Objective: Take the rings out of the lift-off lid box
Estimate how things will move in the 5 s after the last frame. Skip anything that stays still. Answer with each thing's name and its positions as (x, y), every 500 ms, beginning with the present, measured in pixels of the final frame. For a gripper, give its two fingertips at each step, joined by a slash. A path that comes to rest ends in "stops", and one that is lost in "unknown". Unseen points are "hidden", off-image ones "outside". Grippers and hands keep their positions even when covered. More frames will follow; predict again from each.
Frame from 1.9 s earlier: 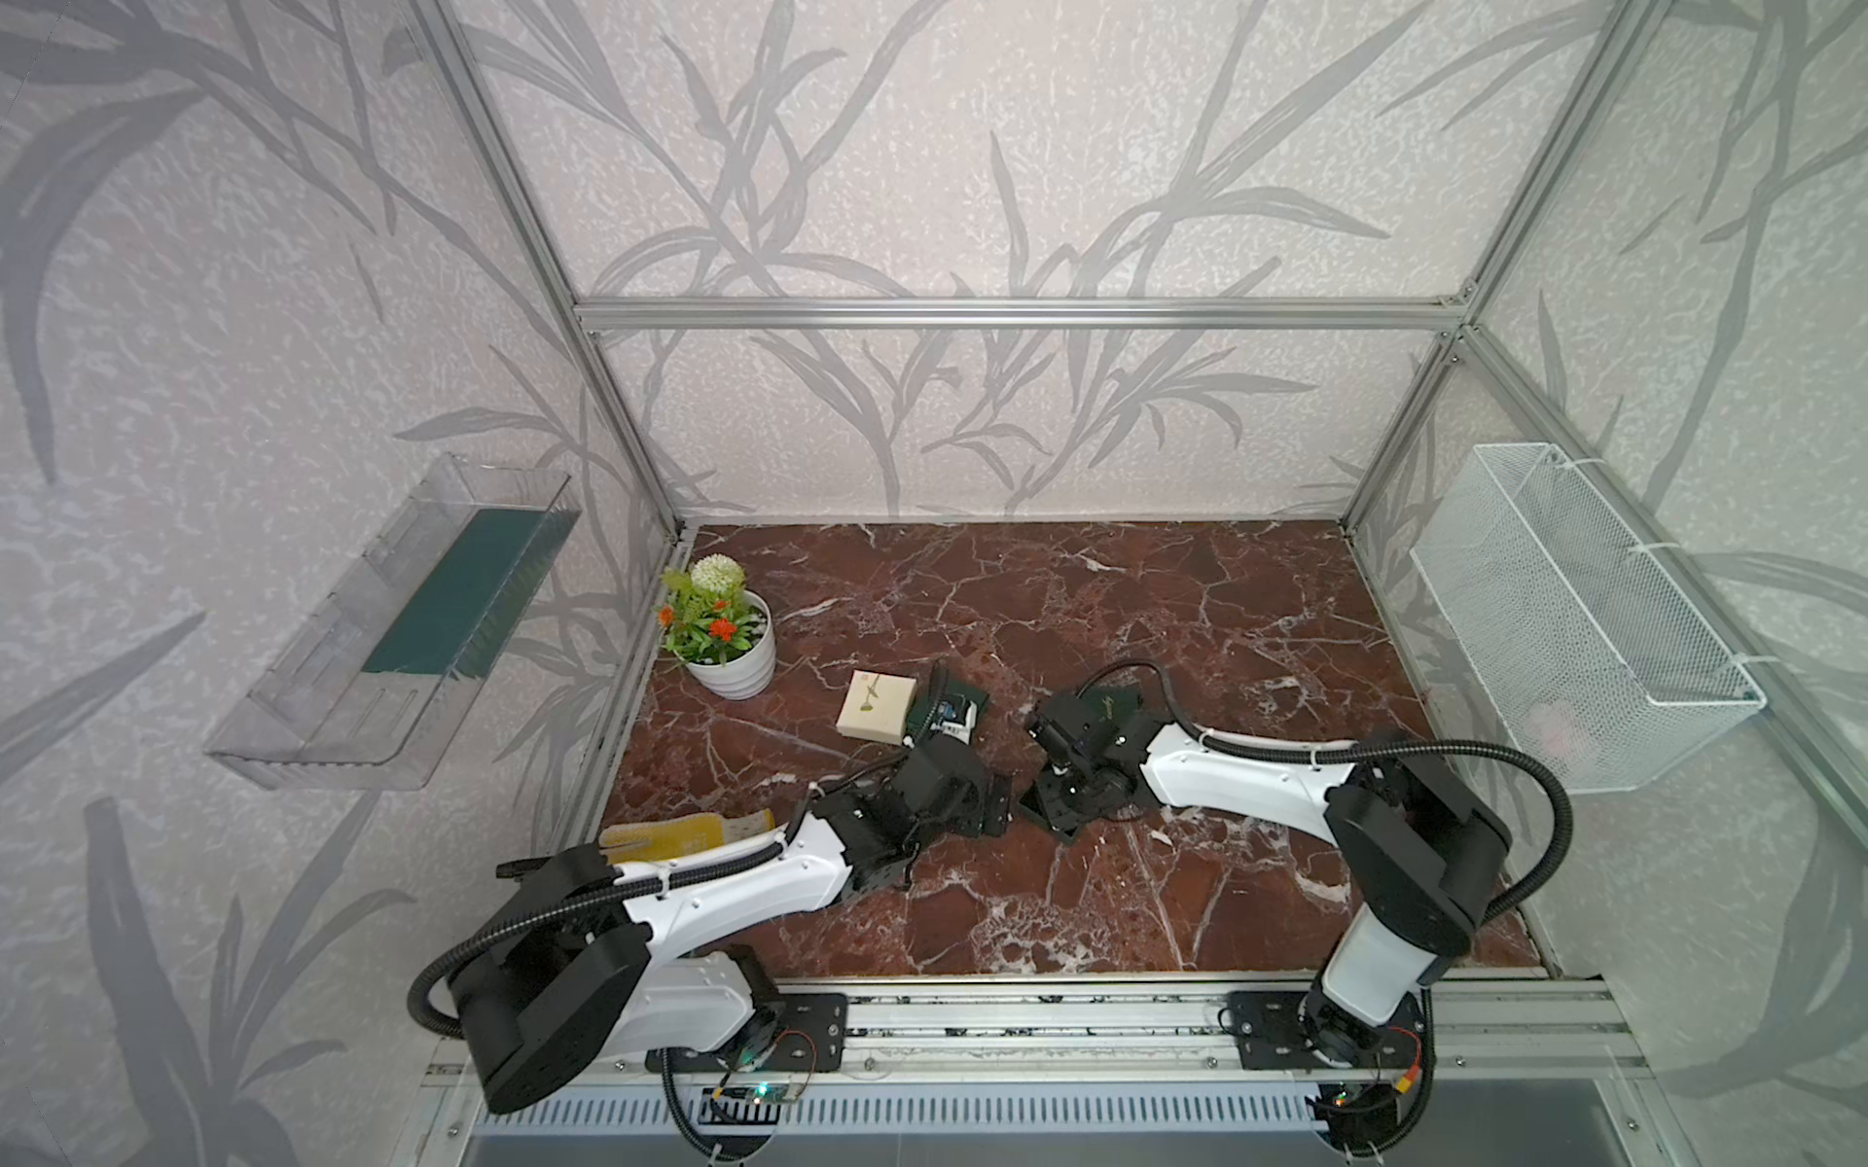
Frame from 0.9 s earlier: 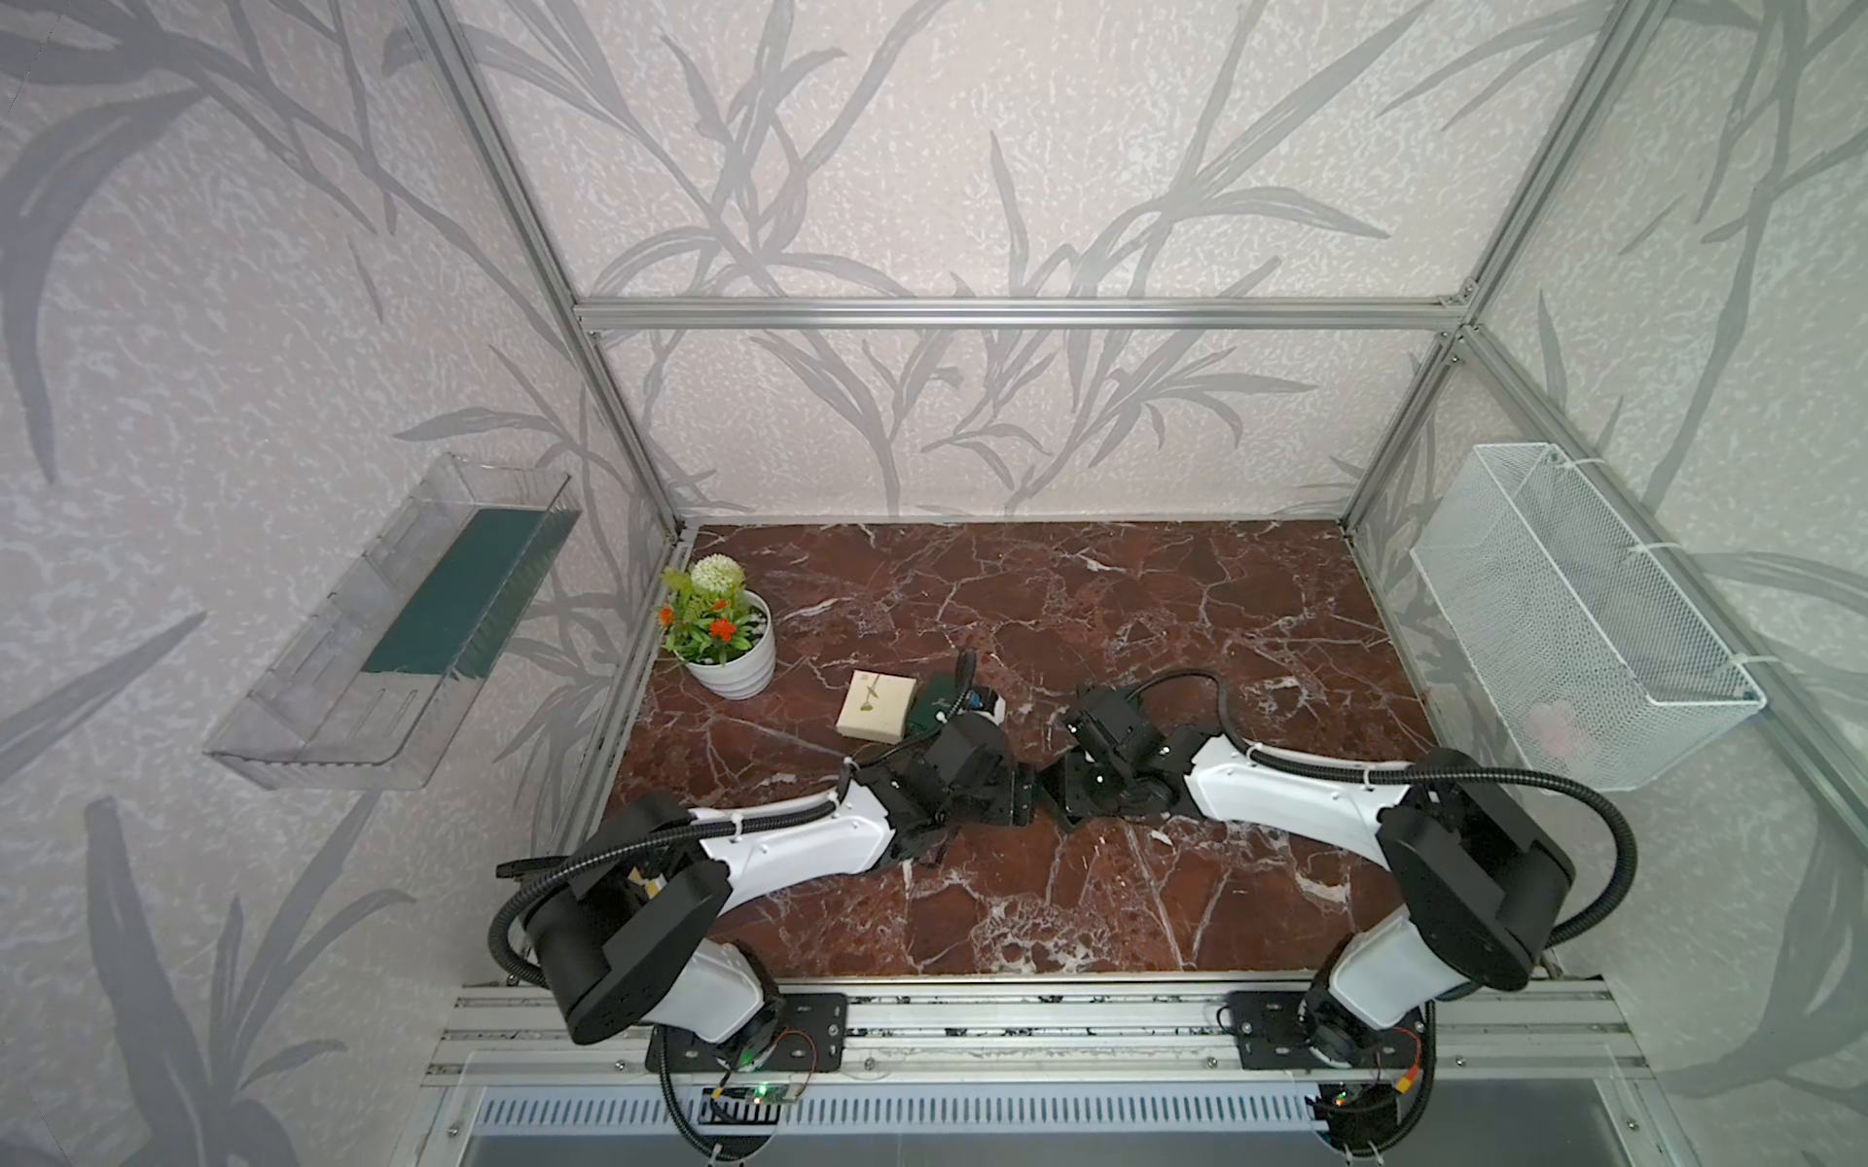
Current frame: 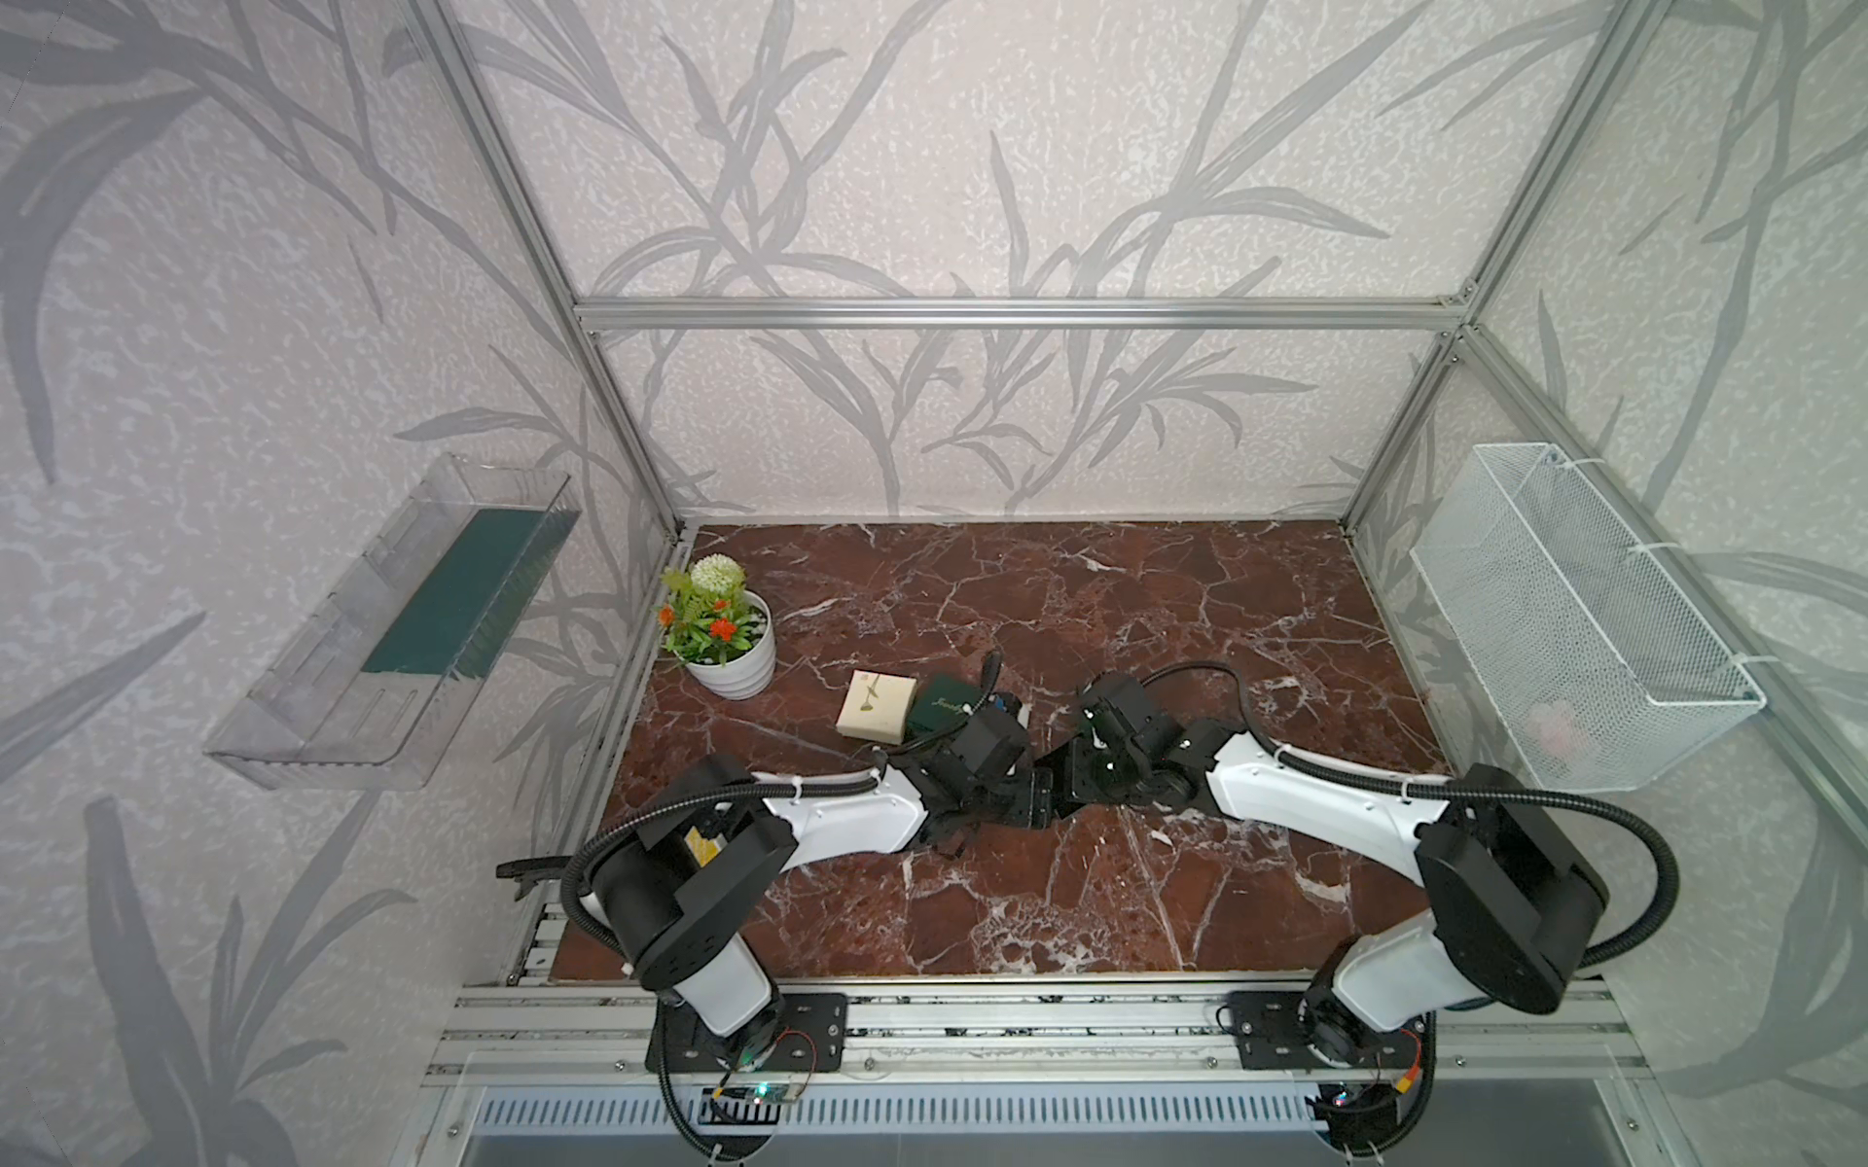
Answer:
robot's left gripper: (1011, 789)/(1061, 796) (1013, 787)/(1062, 793) (1007, 775)/(1056, 778) (1005, 779)/(1055, 783) (1003, 778)/(1054, 782) (998, 780)/(1051, 785) (1010, 741)/(1073, 745) (1049, 709)/(1114, 716) (1080, 698)/(1145, 709) stops
robot's right gripper: (1070, 776)/(1070, 776) (1068, 771)/(1068, 771) (1070, 786)/(1070, 786) (1128, 754)/(1128, 754) (1209, 772)/(1209, 772) (1196, 755)/(1208, 757) (1172, 741)/(1234, 754) (1168, 789)/(1227, 802) (1179, 797)/(1238, 810) (1180, 805)/(1240, 820) (1182, 810)/(1243, 826)

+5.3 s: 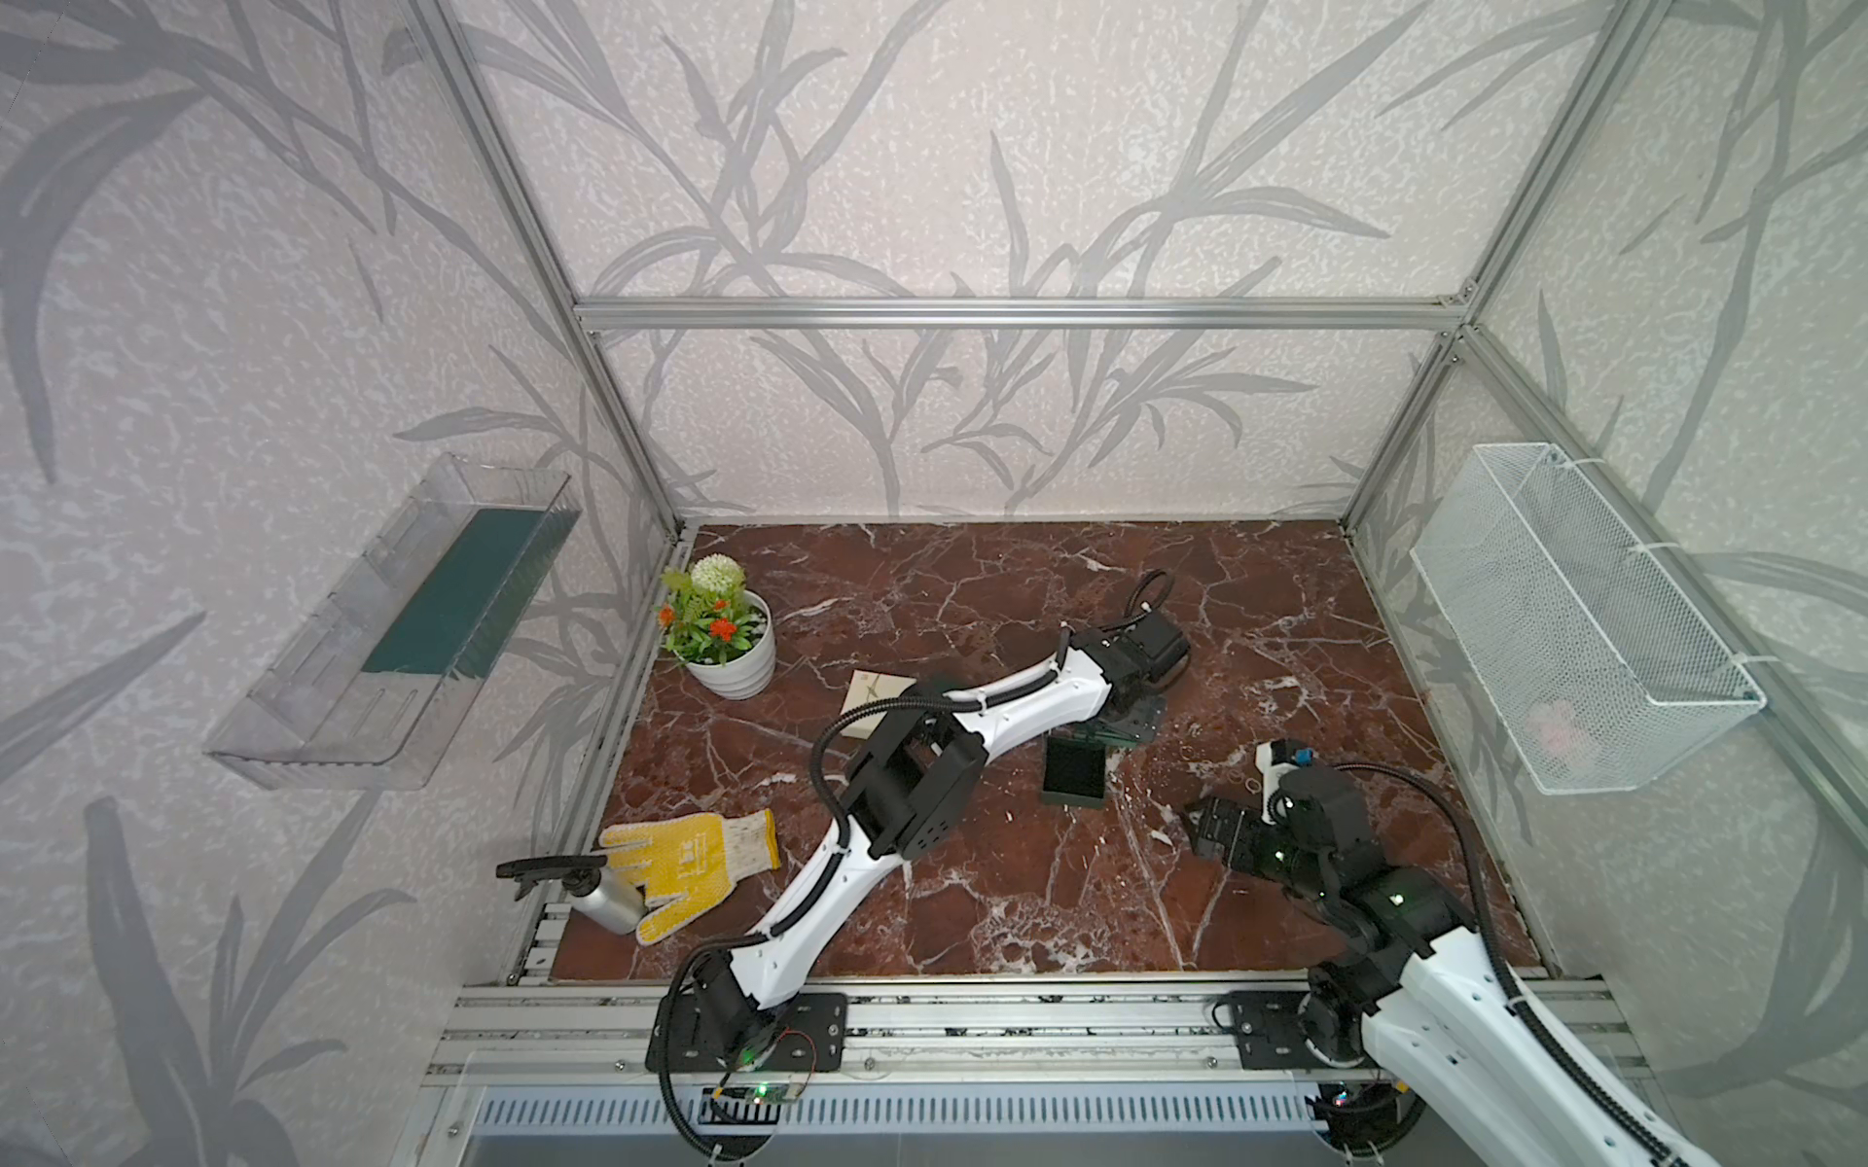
green jewelry box lid: (1109, 715) (1109, 715) (1109, 715) (1103, 699) (1080, 713) (1060, 740) (1075, 751) (1083, 765) stops
robot's left gripper: (1085, 704)/(1143, 723) (1090, 703)/(1142, 721) (1091, 700)/(1141, 720) (1075, 677)/(1127, 697) (1044, 681)/(1099, 699) (1035, 726)/(1091, 735) (1053, 734)/(1109, 743) (1058, 749)/(1113, 762) stops
robot's right gripper: (1182, 811)/(1243, 829) (1182, 810)/(1240, 830) (1174, 811)/(1229, 833) (1169, 814)/(1223, 835) (1158, 797)/(1215, 814) (1144, 794)/(1199, 808) (1139, 780)/(1189, 790) (1143, 790)/(1194, 800) stops

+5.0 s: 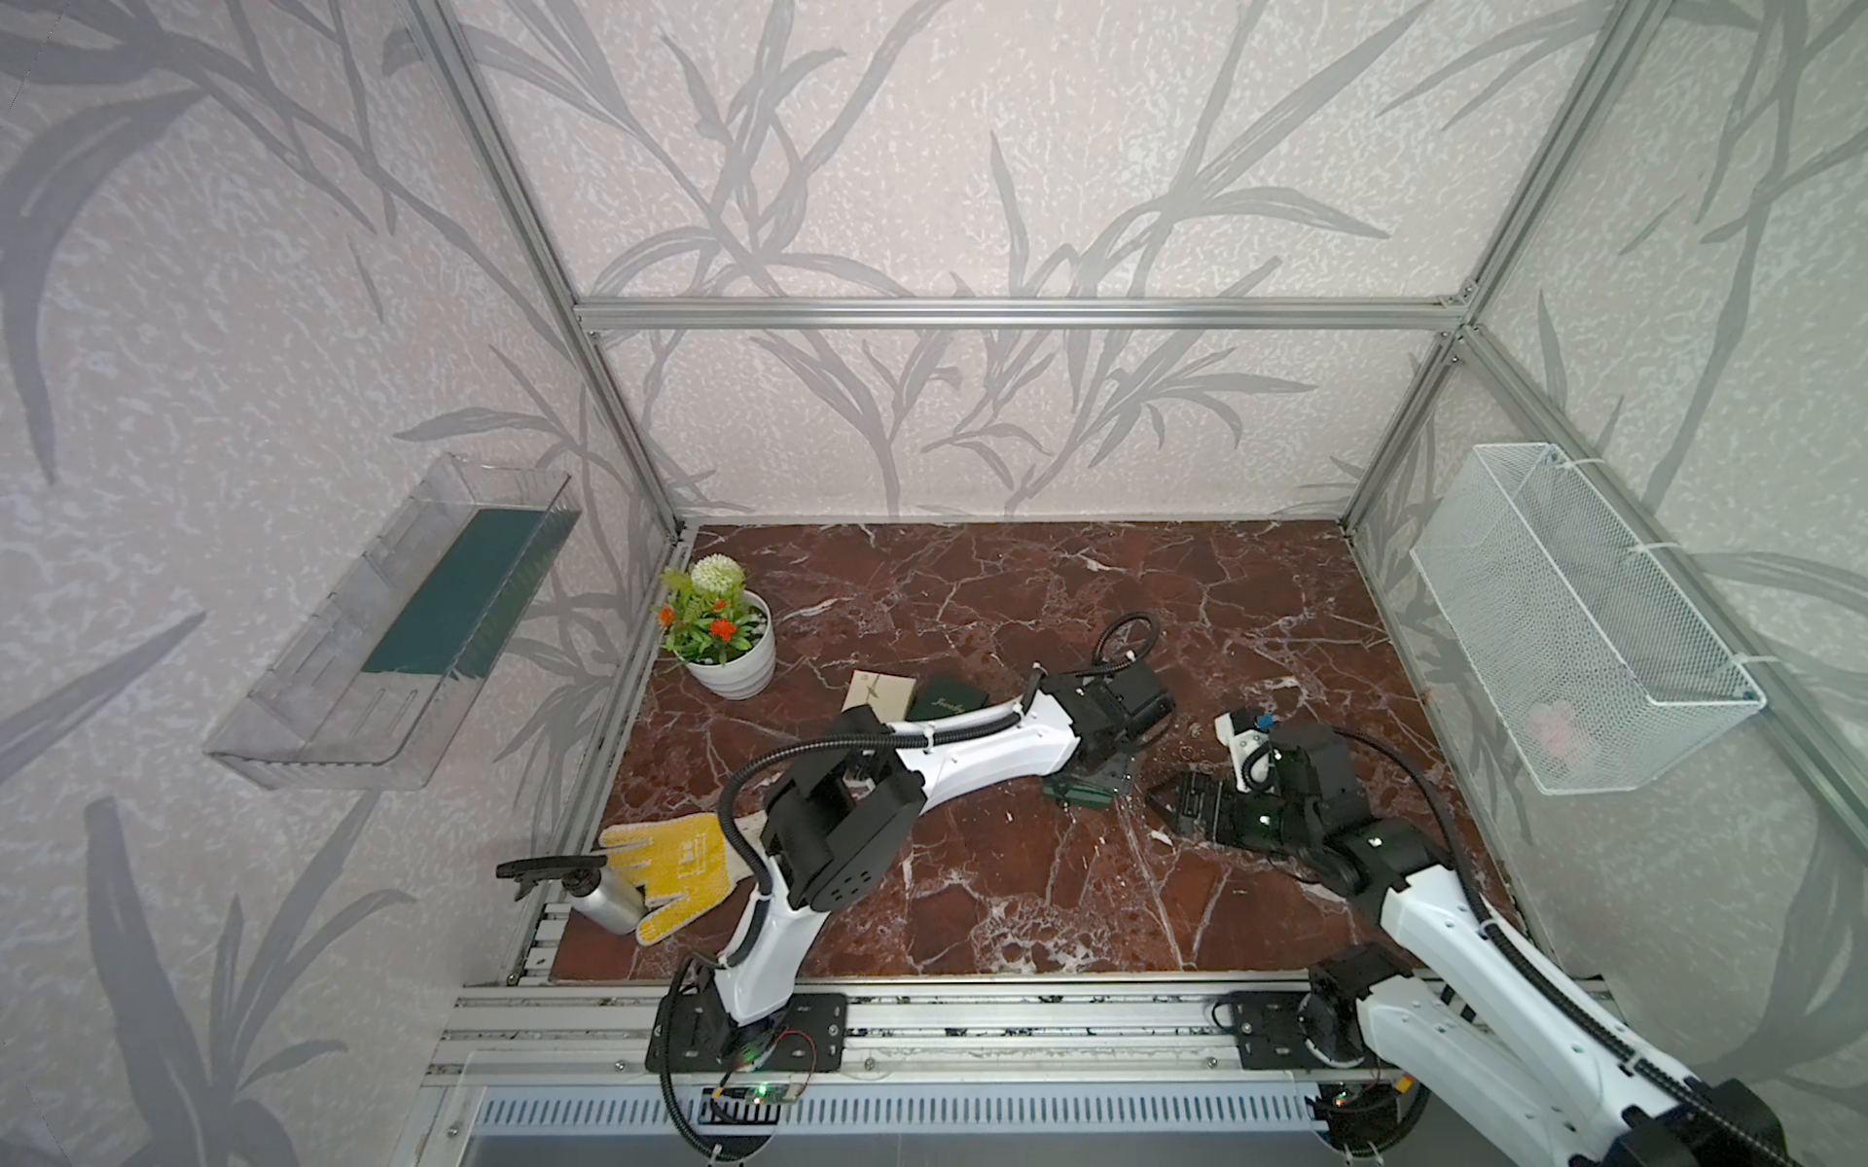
robot's left gripper: (1058, 754)/(1116, 769) (1057, 754)/(1117, 769) (1059, 752)/(1122, 769) (1055, 747)/(1123, 766) (1025, 690)/(1099, 705) (952, 694)/(1024, 698) (946, 708)/(1016, 710) (942, 697)/(1010, 697) stops
robot's right gripper: (1148, 795)/(1200, 807) (1148, 795)/(1199, 808) (1147, 799)/(1197, 812) (1146, 800)/(1196, 815) (1148, 787)/(1199, 804) (1139, 760)/(1195, 778) (1135, 733)/(1191, 748) (1128, 722)/(1183, 737) (1120, 736)/(1176, 749) (1115, 741)/(1165, 752) (1086, 746)/(1139, 750)

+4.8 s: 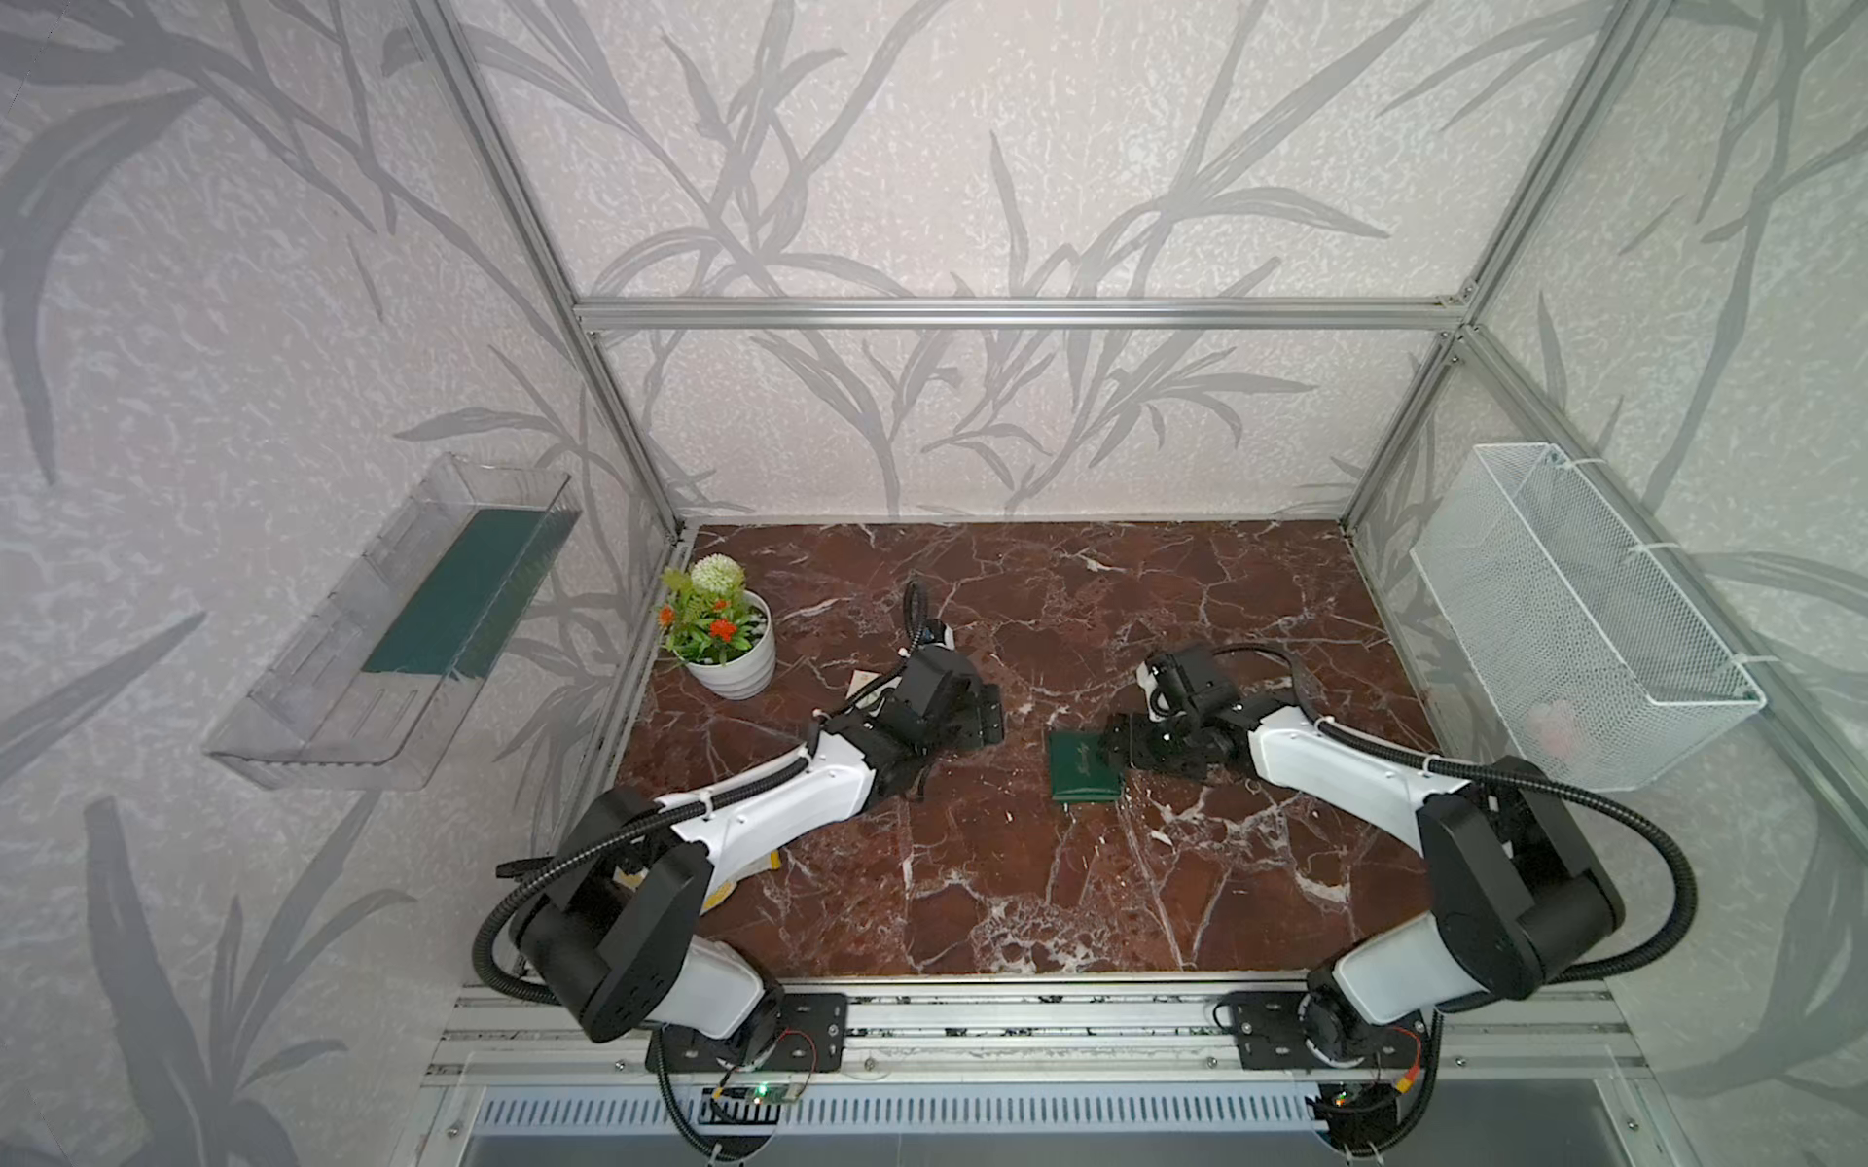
robot's left gripper: (934, 704)/(998, 700) (939, 711)/(1001, 706) (932, 708)/(996, 704) (802, 650)/(875, 646) (737, 684)/(808, 676) (720, 686)/(790, 671) stops
robot's right gripper: (1097, 749)/(1148, 756) (1079, 750)/(1134, 752) (1073, 747)/(1132, 750) (1162, 664)/(1230, 670) (1251, 662)/(1325, 677) (1235, 676)/(1304, 684) (1199, 695)/(1265, 688) (1193, 685)/(1258, 675) stops

